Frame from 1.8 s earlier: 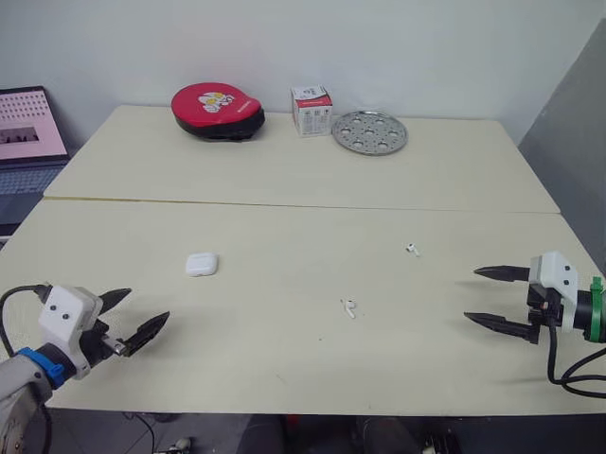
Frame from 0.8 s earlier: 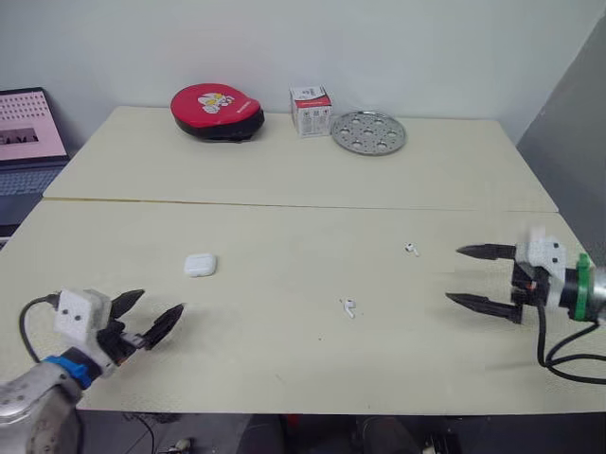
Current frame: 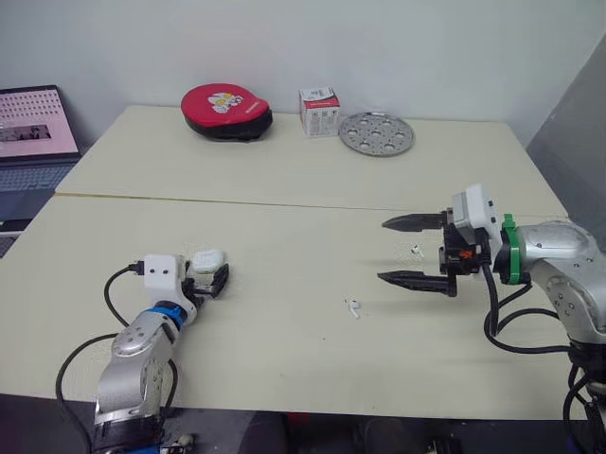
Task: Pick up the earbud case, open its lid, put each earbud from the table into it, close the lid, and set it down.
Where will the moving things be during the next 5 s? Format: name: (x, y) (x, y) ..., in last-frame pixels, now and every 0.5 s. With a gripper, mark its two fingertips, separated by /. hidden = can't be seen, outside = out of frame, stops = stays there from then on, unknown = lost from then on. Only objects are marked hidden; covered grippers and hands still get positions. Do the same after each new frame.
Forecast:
white earbud case: (207, 262) (203, 262) (269, 277) (326, 289) (344, 288) (346, 285) (347, 287) (363, 290) (359, 290) stops
left gripper: (187, 262)/(227, 264) (184, 259)/(221, 260) (259, 265)/(285, 285) (325, 269)/(341, 305) (347, 267)/(358, 308) (346, 260)/(357, 305) (341, 256)/(357, 310) (325, 274)/(337, 317) (341, 275)/(350, 318) (351, 280)/(356, 310) (352, 285)/(357, 302)
right gripper: (382, 225)/(377, 274) (379, 225)/(375, 275) (380, 248)/(372, 290) (377, 270)/(365, 302) (356, 283)/(346, 301) (351, 288)/(344, 300) (352, 288)/(345, 300) (369, 284)/(364, 304) (366, 282)/(362, 303) (363, 282)/(360, 304) (359, 272)/(357, 303)

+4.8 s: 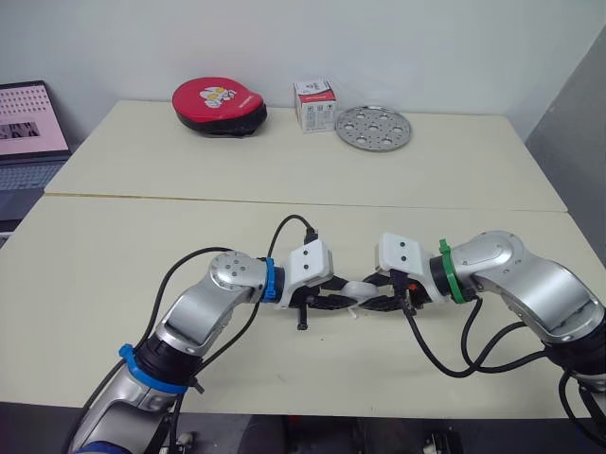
white earbud case: (359, 292) (352, 291) (348, 292) (347, 282) (325, 267) (301, 253) (284, 243) (287, 244) (289, 247) (291, 255) (291, 260)
white earbud: (350, 307) (350, 307) (350, 307) (350, 307) (350, 307) (350, 307) (350, 307) (351, 307) (370, 315) (434, 343) (455, 353)
left gripper: (354, 285)/(358, 302) (349, 286)/(354, 303) (345, 287)/(349, 304) (341, 280)/(346, 296) (321, 268)/(327, 281) (298, 255)/(306, 266) (282, 246)/(290, 255) (285, 248)/(293, 258) (287, 251)/(295, 261) (288, 260)/(296, 269) (287, 265)/(296, 274)
right gripper: (361, 282)/(358, 305) (357, 253)/(355, 299) (355, 249)/(353, 296) (378, 234)/(371, 281) (403, 251)/(392, 296) (428, 273)/(412, 316) (424, 287)/(403, 326) (361, 286)/(340, 312) (369, 308)/(362, 318) (427, 337)/(430, 349) (449, 341)/(453, 361)

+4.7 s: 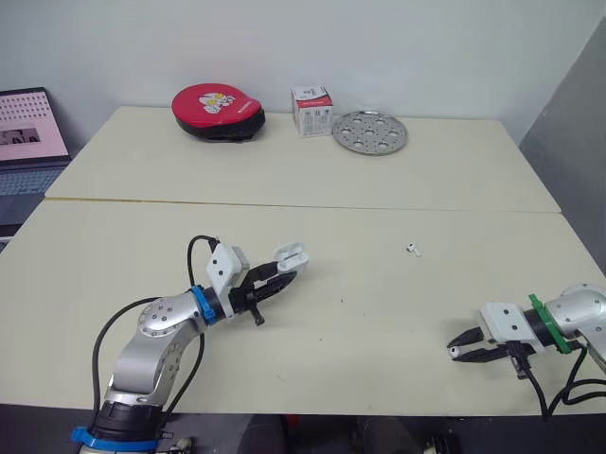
white earbud case: (292, 258) (290, 261) (289, 263) (290, 265) (292, 264) (304, 249) (309, 237) (313, 231) (315, 232) stops
white earbud: (455, 353) (455, 352) (455, 352) (455, 352) (452, 349) (383, 266) (334, 231) (310, 223) (309, 229) stops
left gripper: (288, 263)/(296, 272) (287, 266)/(296, 275) (286, 268)/(295, 277) (287, 270)/(296, 279) (289, 270)/(298, 278) (301, 253)/(310, 262) (309, 241)/(318, 251) (313, 236)/(321, 245) stops
right gripper: (447, 346)/(453, 359) (450, 339)/(454, 362) (453, 332)/(455, 365) (451, 333)/(452, 364) (444, 340)/(445, 356) (380, 260)/(376, 271) (334, 225)/(327, 233) (310, 216)/(302, 224) (308, 222)/(300, 231) (317, 224)/(300, 242) (330, 223)/(304, 250)

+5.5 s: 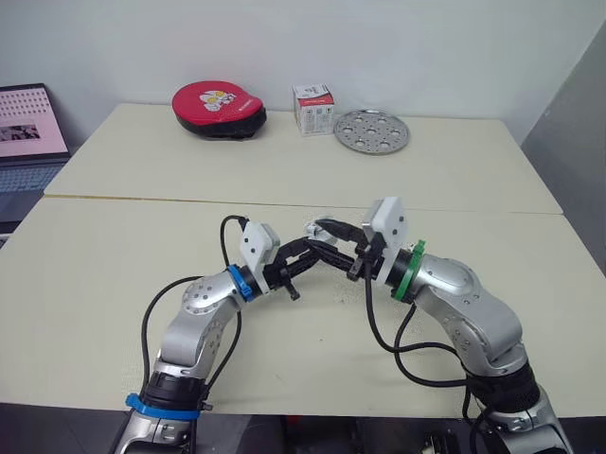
white earbud case: (320, 232) (320, 231) (318, 228) (315, 224) (315, 224) (313, 223) (308, 228) (303, 232) stops
white earbud: (313, 230) (312, 230) (312, 227) (310, 224) (309, 225) (313, 213) (388, 254) (446, 294) (446, 305) stops
left gripper: (318, 236)/(327, 246) (318, 236)/(327, 246) (315, 233)/(324, 243) (312, 230)/(321, 239) (312, 229)/(321, 238) (312, 228)/(322, 237) (306, 232)/(316, 241) (302, 236)/(311, 244) (301, 240)/(310, 247) stops
right gripper: (315, 221)/(306, 241) (315, 221)/(307, 229) (322, 222)/(308, 237) (318, 223)/(305, 234) (312, 224)/(306, 230) (317, 214)/(312, 219) (392, 253)/(388, 258) (450, 290)/(448, 295) (451, 296)/(450, 311) (447, 289)/(449, 321) (438, 290)/(448, 327)

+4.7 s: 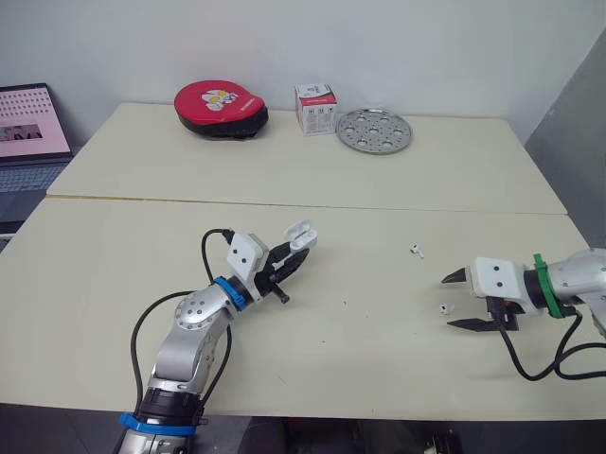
white earbud case: (301, 236) (302, 236) (302, 239) (301, 244) (302, 247) (302, 252) (304, 256) (305, 257) (307, 252) (311, 241) (317, 231)
white earbud: (447, 308) (447, 308) (452, 322) (483, 363) (480, 355) (483, 358) (483, 358) (481, 356) (461, 335) (422, 300) (377, 261)
left gripper: (299, 240)/(309, 249) (300, 240)/(310, 249) (301, 242)/(310, 250) (299, 247)/(309, 255) (300, 251)/(310, 259) (301, 255)/(311, 264) (303, 259)/(313, 268) (304, 261)/(313, 270) (306, 255)/(315, 264) (310, 245)/(320, 254) (315, 235)/(325, 244)
right gripper: (441, 282)/(447, 323) (437, 296)/(449, 329) (444, 316)/(450, 331) (476, 356)/(481, 369) (471, 345)/(476, 362) (470, 338)/(477, 372) (474, 337)/(479, 369) (473, 342)/(477, 363) (456, 327)/(458, 340) (420, 292)/(419, 304) (376, 254)/(372, 264)

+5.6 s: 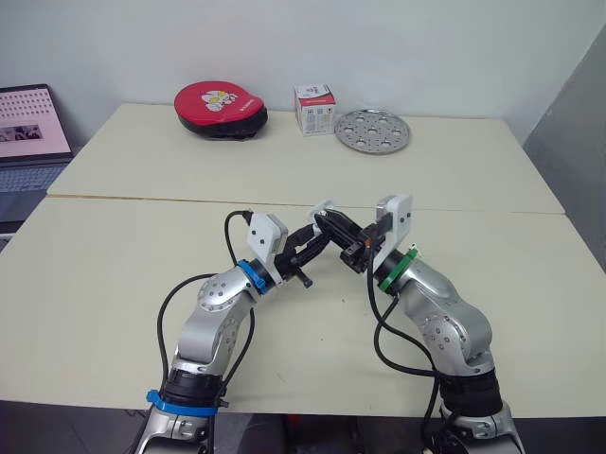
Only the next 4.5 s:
white earbud case: (325, 218) (323, 218) (323, 219) (322, 219) (312, 229) (312, 229) (318, 228) (319, 228) (318, 231) (314, 240)
white earbud: (323, 216) (320, 218) (318, 222) (317, 224) (308, 234) (308, 234) (314, 233) (316, 233) (314, 236) (310, 245)
white earbud: (415, 250) (415, 250) (415, 250) hidden (415, 250) (415, 250) (415, 250) (415, 249) (429, 273) (468, 334)
left gripper: (322, 222)/(332, 232) (321, 224)/(331, 233) (320, 225)/(330, 233) (319, 224)/(329, 233) (310, 234)/(319, 242) (310, 234)/(319, 242) (316, 233)/(325, 241) (317, 233)/(327, 241) (317, 236)/(326, 244) (312, 244)/(322, 253)
right gripper: (324, 209)/(315, 217) (321, 212)/(312, 220) (336, 212)/(322, 224) (377, 209)/(349, 231) (501, 285)/(472, 306) (514, 274)/(479, 301) (446, 238)/(417, 255) (423, 240)/(407, 250) (429, 268)/(424, 276) (462, 327)/(465, 340)

